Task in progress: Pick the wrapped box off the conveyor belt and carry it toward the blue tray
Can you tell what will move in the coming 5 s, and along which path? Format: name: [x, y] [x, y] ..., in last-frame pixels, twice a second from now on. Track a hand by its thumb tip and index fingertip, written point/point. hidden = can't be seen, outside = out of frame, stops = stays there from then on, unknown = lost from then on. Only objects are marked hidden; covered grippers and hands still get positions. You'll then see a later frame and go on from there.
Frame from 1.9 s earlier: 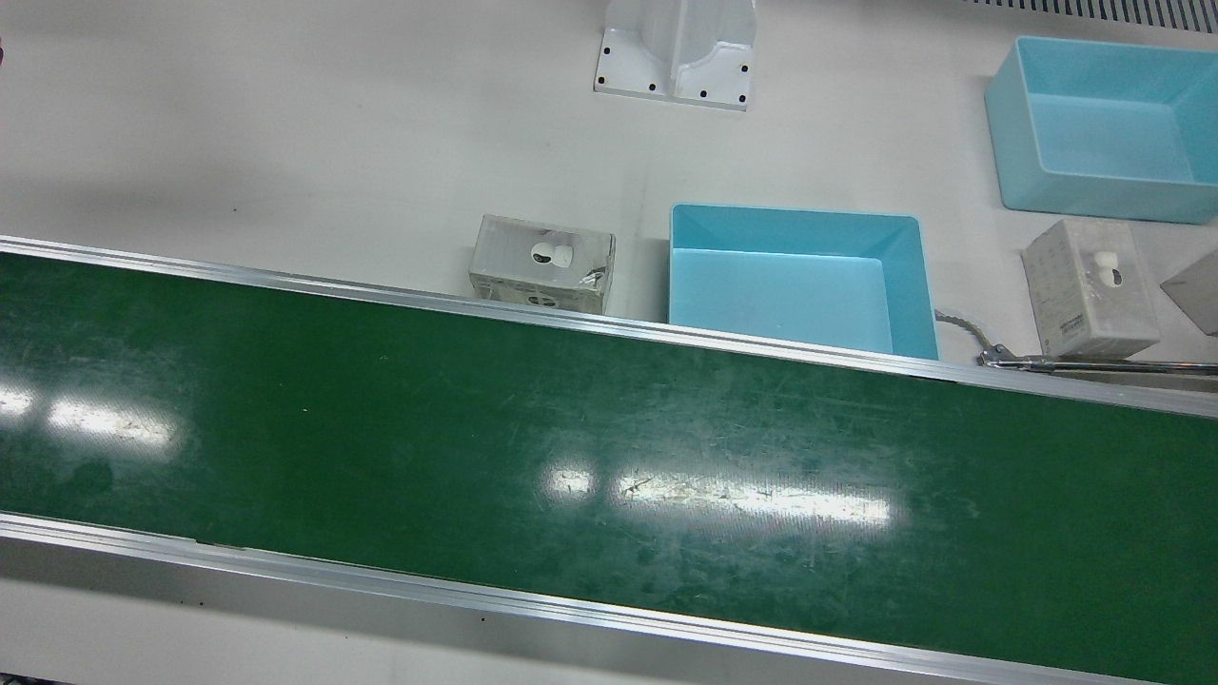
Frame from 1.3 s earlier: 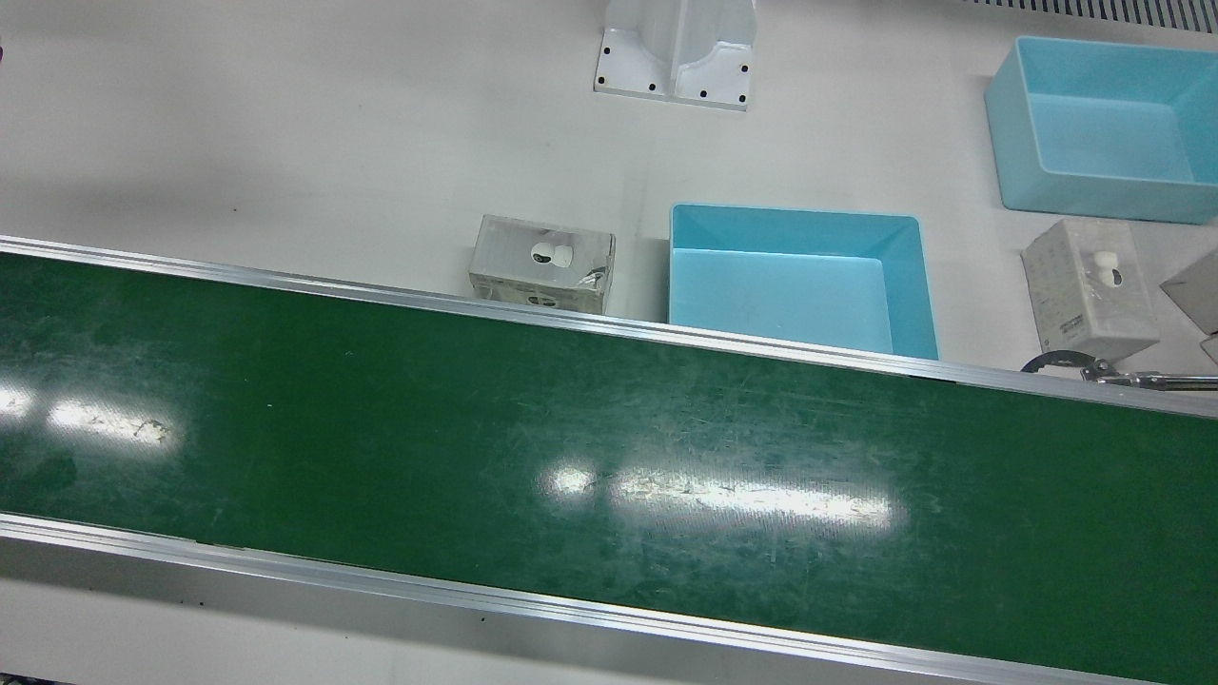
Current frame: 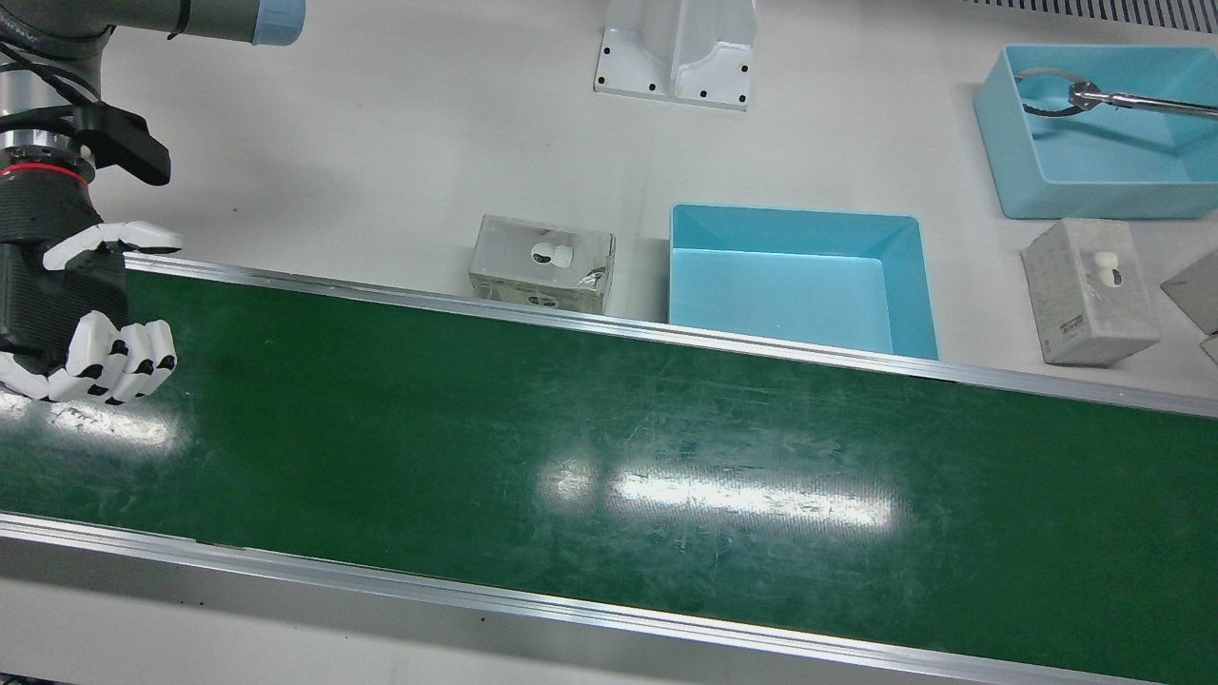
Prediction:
large plastic-wrapped box: hidden hidden hidden hidden hidden hidden [1207, 495] [1197, 492] [1183, 486] [1169, 479] [1156, 472]
blue plastic tray: [1106, 133] [1032, 137] [958, 141] [878, 150] [838, 146] [814, 139] stops
long metal tongs: [1108, 99] [1064, 128] [1020, 157] [974, 165] [999, 157] [1047, 145] hidden hidden hidden hidden hidden
five-fingered robot hand: [179, 242]/[99, 320] [193, 243]/[134, 342] [207, 244]/[170, 364] [206, 187]/[131, 389] [209, 181]/[128, 403] [213, 193]/[138, 413] [216, 204]/[146, 419] [224, 206]/[160, 416] [229, 198]/[168, 412] [231, 186]/[172, 412] [232, 174]/[176, 411]

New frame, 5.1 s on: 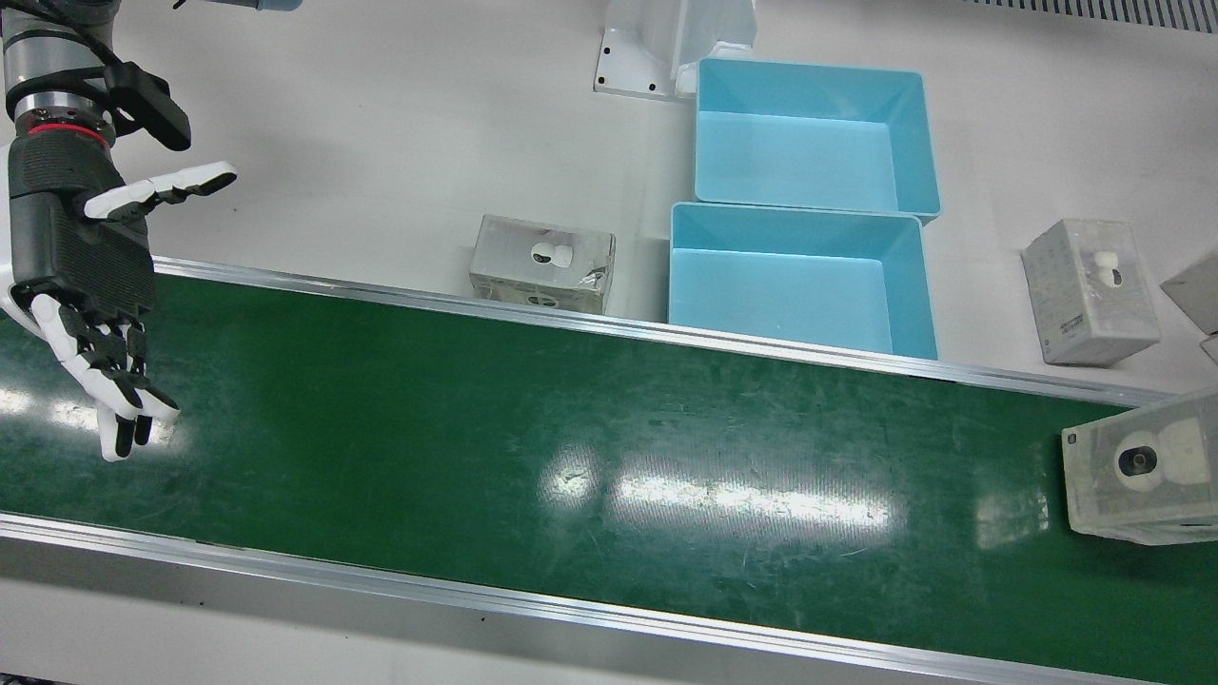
large plastic-wrapped box: [1153, 470] [1137, 461] [1116, 453] [1090, 448] [1056, 442] [1021, 437] [985, 432] [948, 426] [909, 420] [870, 413] [830, 408]
long metal tongs: hidden hidden hidden hidden hidden hidden hidden hidden hidden [1197, 322] [1154, 265]
five-fingered robot hand: [232, 171]/[177, 411] [234, 174]/[181, 411] [235, 176]/[184, 412] [236, 179]/[186, 413] [237, 180]/[189, 409] [239, 180]/[192, 405] [240, 180]/[195, 399] [241, 175]/[199, 392] [247, 174]/[209, 387] [258, 175]/[224, 385] [297, 192]/[267, 390]

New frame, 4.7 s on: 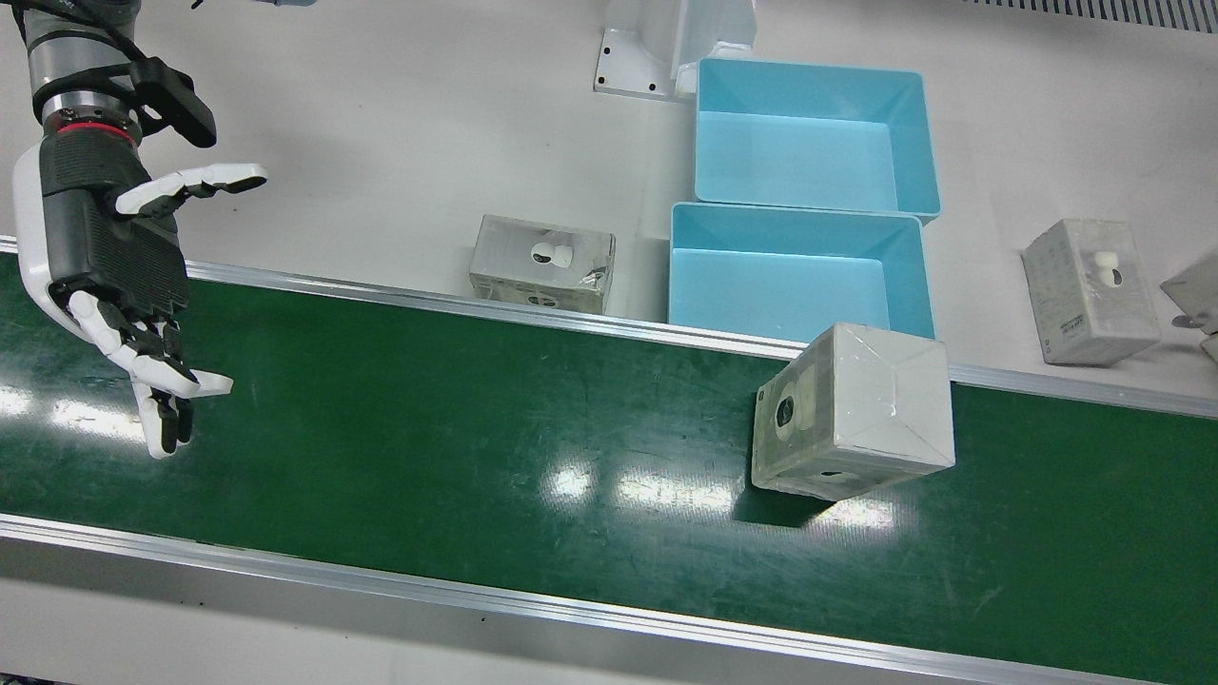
large plastic-wrapped box: [855, 411] [814, 405] [774, 400] [735, 394] [698, 390] [661, 385] [622, 380] [581, 375] [549, 371] [520, 367] [510, 334]
long metal tongs: [1197, 322] [1126, 227] [1055, 132] [1009, 71] stops
five-fingered robot hand: [263, 175]/[230, 384] [319, 203]/[291, 394] [376, 231]/[352, 403] [425, 251]/[405, 412] [460, 256]/[441, 420] [496, 262]/[478, 428] [504, 262]/[483, 439] [485, 258]/[454, 453] [494, 265]/[464, 457] [520, 276]/[495, 456] [530, 255]/[522, 420]

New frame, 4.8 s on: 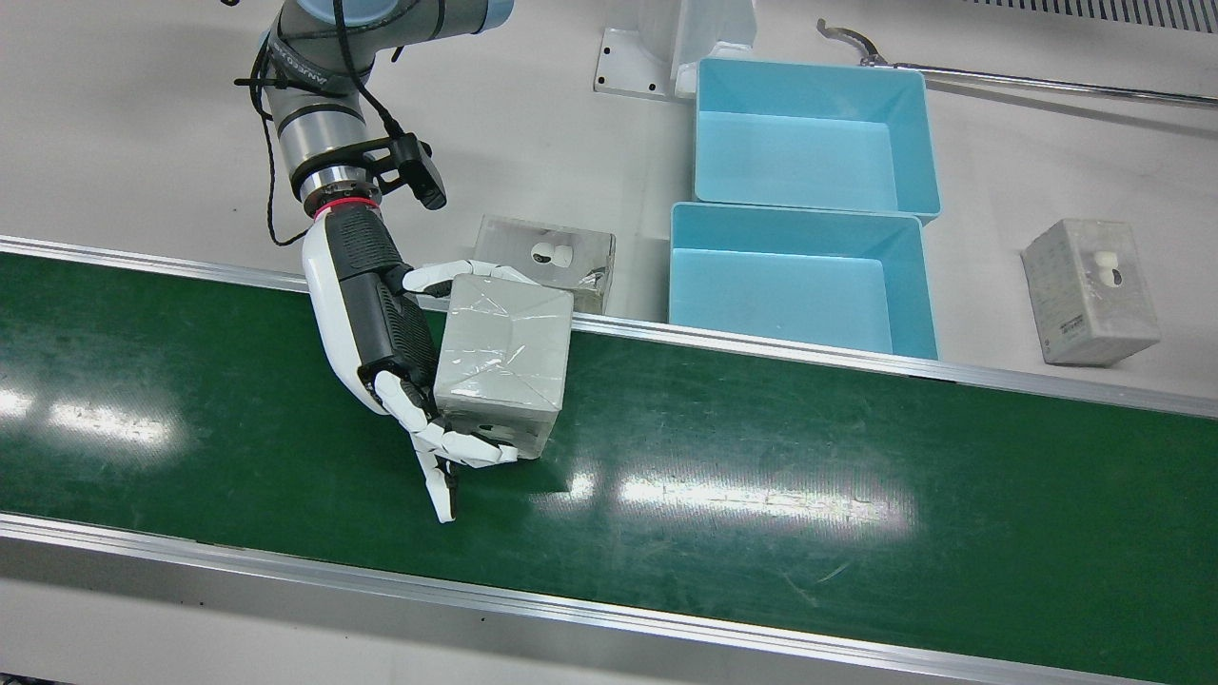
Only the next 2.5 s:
large plastic-wrapped box: [502, 365] [523, 287] [543, 209] [605, 175] [702, 179] [798, 182]
five-fingered robot hand: [535, 284]/[514, 455] [523, 212]/[533, 366] [511, 141]/[553, 278] [561, 111]/[611, 237] [660, 116]/[702, 235] [760, 121]/[793, 232]

